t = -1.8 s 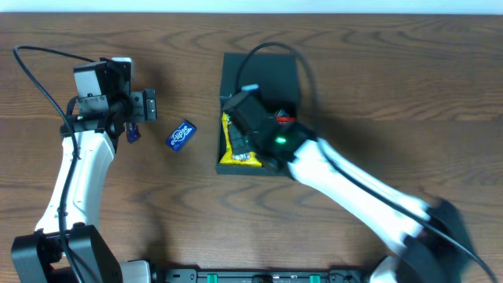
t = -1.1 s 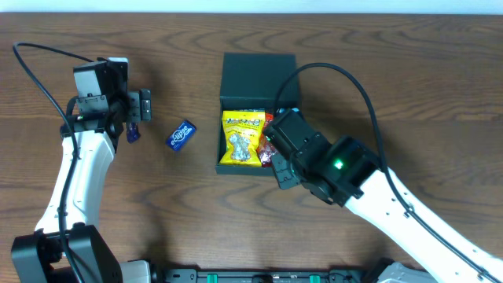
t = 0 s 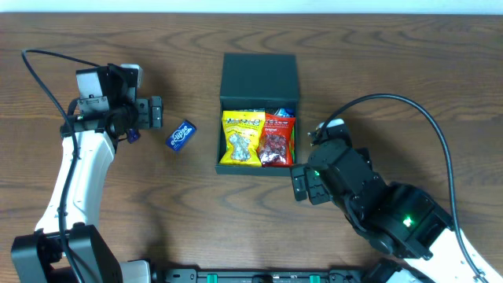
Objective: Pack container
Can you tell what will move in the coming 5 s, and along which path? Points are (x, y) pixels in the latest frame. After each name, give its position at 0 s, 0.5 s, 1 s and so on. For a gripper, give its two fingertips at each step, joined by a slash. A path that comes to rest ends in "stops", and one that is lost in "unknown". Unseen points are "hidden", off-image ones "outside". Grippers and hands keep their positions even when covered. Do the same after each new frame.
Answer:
dark blue candy bar: (134, 116) (134, 116) (134, 116) (134, 116) (135, 116) (153, 111) (196, 101) (235, 98) (265, 107) (259, 114) (257, 114)
left gripper: (160, 113)/(112, 113) (160, 120)/(114, 120) (149, 122)/(121, 122) (144, 121)/(127, 121) (142, 121)/(130, 121) (156, 117)/(146, 115) (190, 108)/(186, 99) (221, 106)/(221, 93) (248, 112)/(248, 100) (247, 124)/(241, 85) (223, 119)/(200, 97)

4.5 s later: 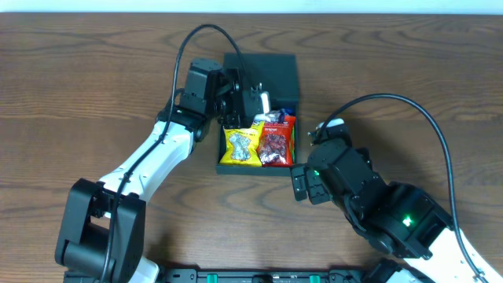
blue Eclipse gum pack: hidden hidden (181, 135) (181, 135) (181, 136) (182, 136) (181, 136) (207, 114) hidden hidden (260, 146)
left gripper: (247, 124)/(241, 85) (223, 119)/(200, 97) (200, 115)/(159, 108) (197, 122)/(163, 116) (194, 129)/(168, 123) (191, 136)/(172, 130) (190, 134)/(172, 130) (215, 124)/(195, 118) (255, 141)/(236, 135) (256, 138)/(230, 131) (257, 134)/(225, 127)

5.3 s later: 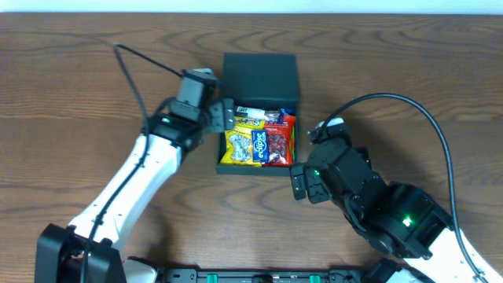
dark green hinged box lid: (259, 77) (259, 77) (259, 77) (259, 77) (259, 77) (259, 76) (258, 74) (258, 71) (257, 63) (258, 72) (258, 128)
left gripper: (232, 115)/(193, 115) (202, 110)/(170, 115) (199, 98)/(175, 105) (195, 89)/(188, 91) (205, 77)/(201, 79) (213, 79)/(211, 82) (216, 79)/(215, 82) (219, 79)/(219, 82) (218, 74)/(217, 78) (211, 64)/(211, 68) (218, 85)/(217, 88)
right gripper: (296, 182)/(362, 162) (305, 177)/(358, 160) (310, 140)/(348, 133) (327, 105)/(340, 102) (314, 99)/(316, 94) (304, 89)/(305, 85) (301, 87)/(301, 83) (297, 86)/(298, 81) (298, 79)/(298, 75) (301, 81)/(303, 75) (285, 93)/(286, 89)

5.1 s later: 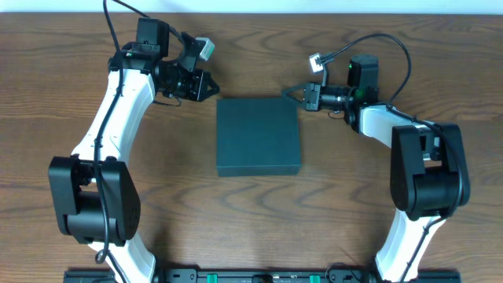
left gripper: (219, 88)/(218, 91) (215, 107)/(213, 110) (214, 108)/(212, 112) (219, 125)/(215, 127) (223, 148)/(215, 150) (213, 154)/(189, 154) (197, 154)/(153, 151) (186, 161)/(130, 156) (182, 171)/(131, 166) (172, 165)/(128, 163) (162, 163)/(117, 164)
right gripper: (283, 94)/(284, 91) (289, 111)/(290, 107) (312, 123)/(313, 119) (327, 142)/(340, 132) (332, 166)/(370, 146) (333, 173)/(378, 149) stops

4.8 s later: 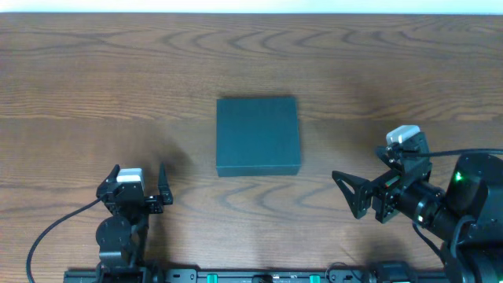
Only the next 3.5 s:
right gripper: (333, 173)/(378, 149) (333, 173)/(378, 149) (332, 182)/(372, 163) (327, 192)/(366, 176) (322, 204)/(358, 189) (318, 211)/(354, 197) stops

